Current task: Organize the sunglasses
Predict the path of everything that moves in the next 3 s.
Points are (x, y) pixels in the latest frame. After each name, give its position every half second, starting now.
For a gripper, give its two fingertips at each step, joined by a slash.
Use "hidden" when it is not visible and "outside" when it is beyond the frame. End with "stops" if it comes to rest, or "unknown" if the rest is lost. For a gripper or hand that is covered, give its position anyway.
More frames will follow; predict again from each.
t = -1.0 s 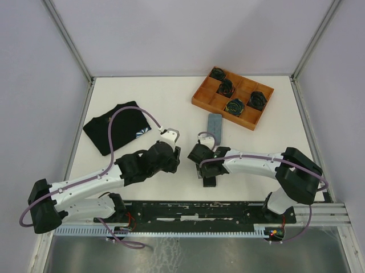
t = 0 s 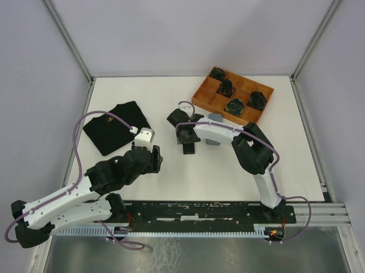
robot's left gripper: (151, 156)/(162, 158) (149, 155)/(161, 158) (145, 153)/(164, 156) (138, 142)/(158, 140) (124, 141)/(143, 138) (118, 143)/(138, 139) (117, 144)/(136, 139)
robot's right gripper: (184, 141)/(195, 140) (185, 134)/(199, 133) (185, 126)/(203, 123) (209, 134)/(228, 129) (249, 148)/(270, 145) (253, 152)/(275, 150) (254, 152)/(275, 151)

